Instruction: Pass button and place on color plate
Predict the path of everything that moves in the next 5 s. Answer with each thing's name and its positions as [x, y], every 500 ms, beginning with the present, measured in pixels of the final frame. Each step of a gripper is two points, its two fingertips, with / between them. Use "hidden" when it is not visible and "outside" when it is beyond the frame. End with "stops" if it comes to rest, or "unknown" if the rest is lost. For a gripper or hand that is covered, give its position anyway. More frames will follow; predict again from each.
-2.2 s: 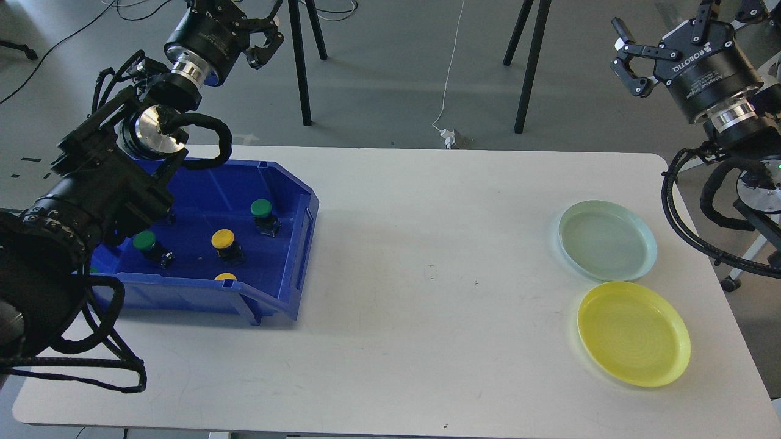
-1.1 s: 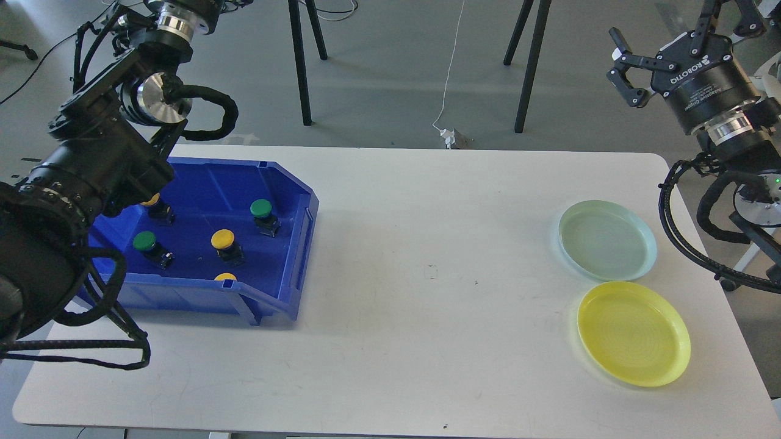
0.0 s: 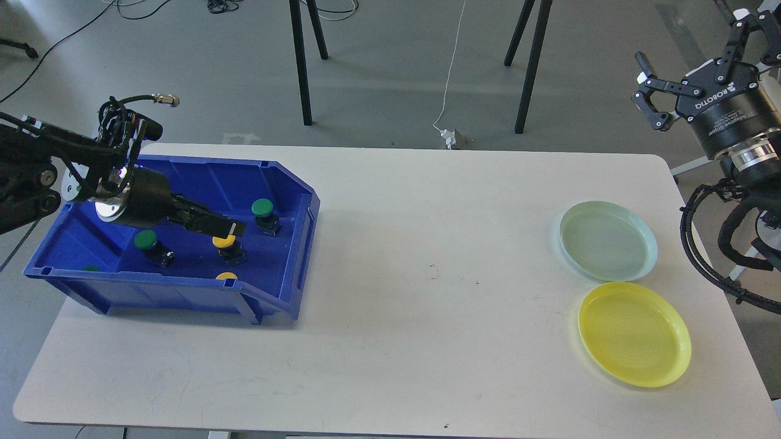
yellow push button: [227, 246] [227, 246] [227, 246] [227, 247] [230, 249] [233, 250] [228, 247] [207, 214] [243, 141] [431, 81] [449, 118]
robot's left gripper: [232, 221]/[196, 205] [231, 239]/[193, 226] [245, 238]/[207, 224] [242, 244]/[205, 231] [245, 248]/[216, 238] [242, 245]/[222, 238] [231, 245]/[226, 243] [206, 213]/[203, 212] [209, 122]/[207, 123] [412, 60]/[411, 65] [429, 107]/[428, 111]
robot's right gripper: outside/[642, 50] [723, 6]/[650, 56] [724, 16]/[652, 64] [722, 22]/[651, 69] [719, 34]/[650, 80] [718, 43]/[650, 88] [718, 44]/[650, 89] [718, 50]/[651, 94] [720, 58]/[654, 102] [618, 117]/[573, 171] [567, 129]/[526, 186]

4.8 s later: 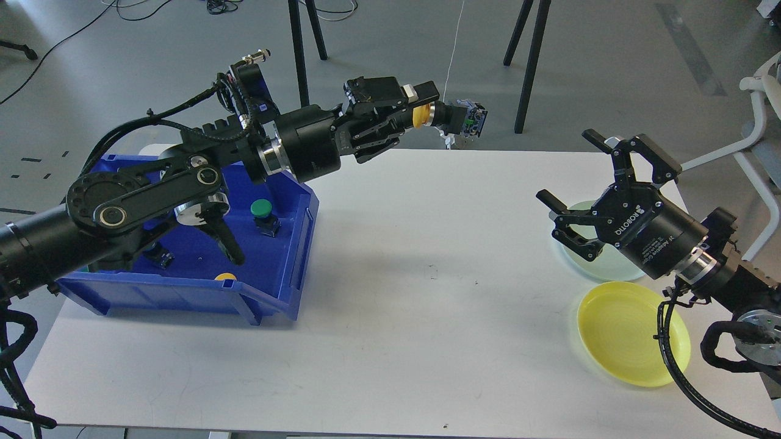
yellow push button: [449, 117] [448, 118] [448, 119] [448, 122] [448, 129] [448, 130] [458, 131] [479, 133] [582, 172] [689, 229] [707, 308]
robot's left gripper: [430, 107]/[428, 111] [429, 109]/[428, 114] [430, 111]/[428, 115] [430, 112]/[429, 116] [429, 112]/[428, 116] [430, 112]/[429, 117] [425, 95]/[417, 128] [423, 93]/[416, 128] [421, 92]/[414, 127] [419, 89]/[412, 127] [334, 77]/[325, 112]
robot's right gripper: [590, 132]/[546, 188] [520, 118]/[485, 176] [496, 95]/[460, 156] [460, 95]/[429, 153] [441, 115]/[437, 123] [445, 121]/[445, 121] [449, 118]/[448, 118] [466, 117]/[466, 117] [516, 119]/[516, 119] [679, 200]/[679, 200] [733, 307]/[733, 309]

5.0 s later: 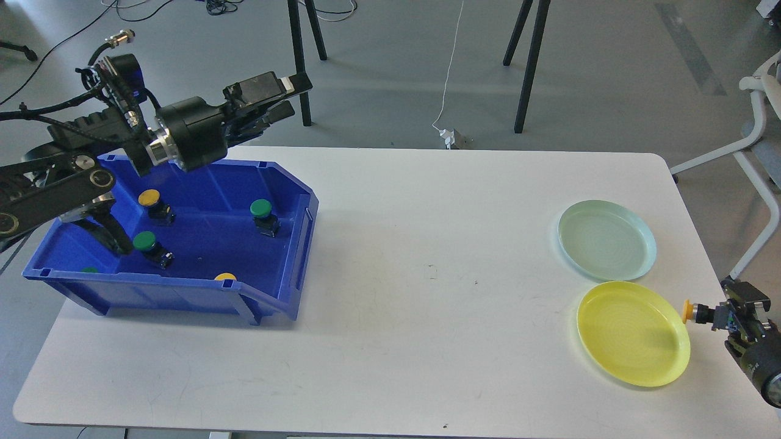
yellow push button: [708, 315] [654, 307] [654, 314] [657, 333] stops
green push button: [153, 249] [153, 249] [153, 249] [153, 249] [153, 249] [153, 249] [153, 249] [153, 248] [165, 233] [226, 176] [352, 137]
robot's left gripper: [321, 81]/[309, 113] [210, 139]/[176, 142] [195, 179]/[158, 175] [159, 203]/[118, 191] [144, 222]/[101, 211] [149, 243]/[106, 234] [153, 242]/[112, 234] [143, 249]/[132, 247] [142, 239]/[140, 238] [175, 174]/[172, 174] [345, 127]/[344, 130]
robot's right gripper: [733, 305]/[733, 307] [668, 281]/[668, 296] [675, 281]/[676, 310] [684, 274]/[683, 309] [734, 213]/[710, 253] [752, 125]/[698, 170] [748, 132]/[695, 176] [747, 136]/[694, 180] [747, 145]/[695, 188] [738, 151]/[687, 193] [609, 116]/[571, 162]

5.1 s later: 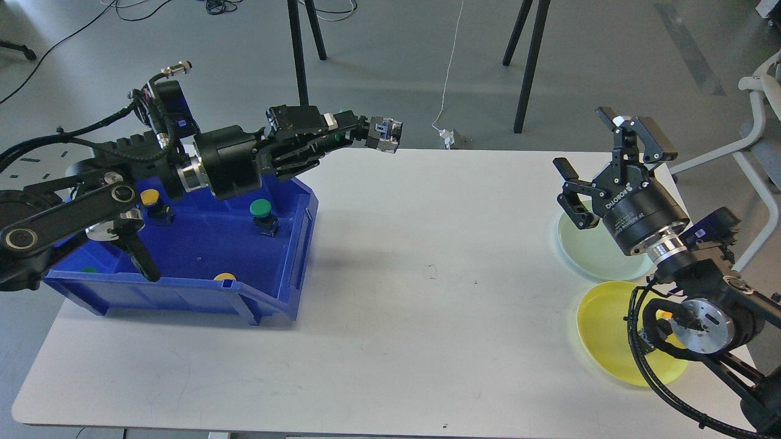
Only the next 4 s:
green push button: [372, 132] [379, 142] [379, 137] [379, 136] [380, 135] [382, 134] [546, 140] [587, 193] [602, 227]
robot's left gripper: [349, 136]/[348, 139] [358, 145]/[357, 147] [358, 141]/[358, 143] [357, 141]/[356, 144] [358, 135]/[352, 151] [355, 127]/[347, 155] [351, 119]/[344, 150] stops
robot's right gripper: [598, 110]/[558, 156] [486, 109]/[448, 154] [424, 110]/[398, 155] [389, 117]/[377, 139] [373, 130]/[368, 141] [379, 132]/[375, 141] [544, 135]/[539, 140] [609, 204]/[600, 210] [631, 199]/[587, 223]

